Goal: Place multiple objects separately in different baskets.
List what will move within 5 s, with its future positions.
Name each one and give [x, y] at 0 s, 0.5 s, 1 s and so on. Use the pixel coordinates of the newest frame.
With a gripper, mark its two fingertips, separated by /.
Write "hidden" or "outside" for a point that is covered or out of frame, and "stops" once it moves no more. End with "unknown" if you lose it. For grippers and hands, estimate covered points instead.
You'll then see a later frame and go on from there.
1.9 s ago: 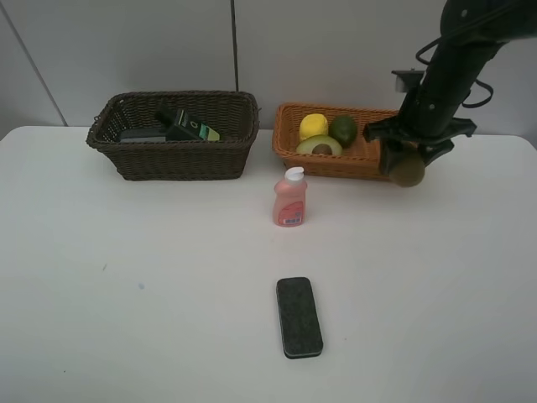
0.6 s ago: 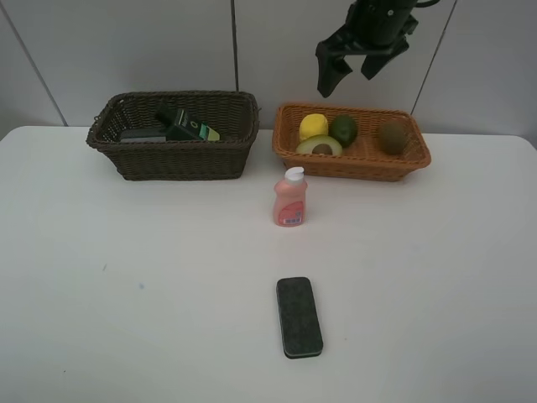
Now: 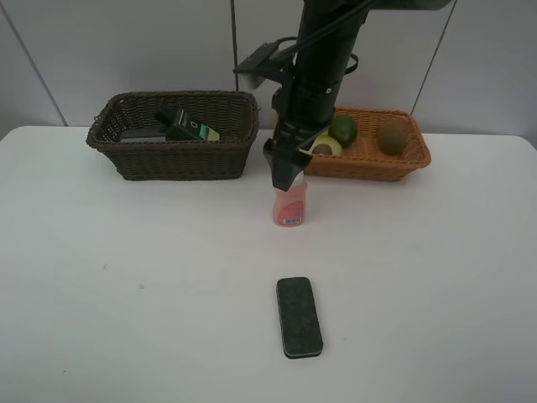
pink bottle with white cap: [289, 198] [289, 198] [289, 198] [289, 198] [286, 189] [253, 104] [234, 99] [232, 118] [231, 124] stops
black robot gripper: [281, 190]/[299, 170] [283, 206]/[297, 186] [285, 219]/[296, 199] [289, 214]/[295, 198] [285, 201]/[293, 186] [245, 112]/[262, 103] [216, 104]/[240, 105] [244, 116]/[289, 112] [263, 175]/[323, 168] [270, 270]/[336, 259] [263, 311]/[328, 301]

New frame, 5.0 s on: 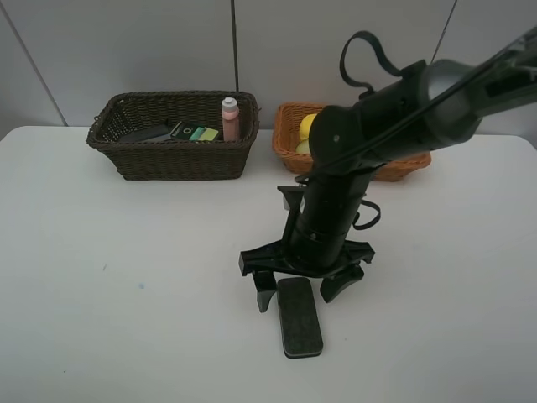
black rectangular eraser: [300, 317] [300, 317] [300, 317] [299, 319] [297, 321] [287, 228] [255, 103] [218, 45] [214, 64] hidden hidden
black robot gripper: [263, 311]/[326, 302] [262, 320]/[324, 312] [261, 320]/[322, 313] [268, 323]/[320, 317] [274, 325]/[316, 321] [266, 230]/[307, 225] [237, 107]/[273, 104] [203, 58]/[232, 58] [193, 75]/[226, 79] [246, 80]/[288, 86] [346, 73]/[396, 79]

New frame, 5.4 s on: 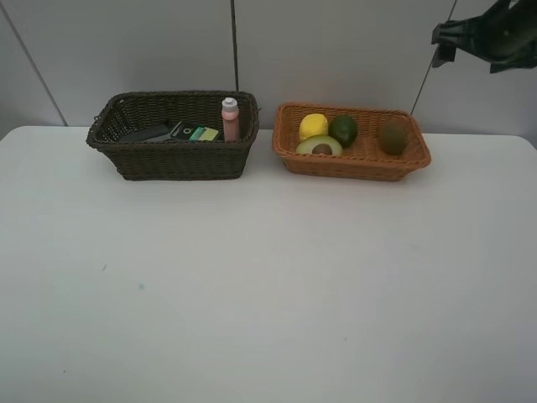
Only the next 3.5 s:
black robot gripper: [434, 67]/[491, 73] [470, 75]/[535, 74] outside outside outside outside outside outside

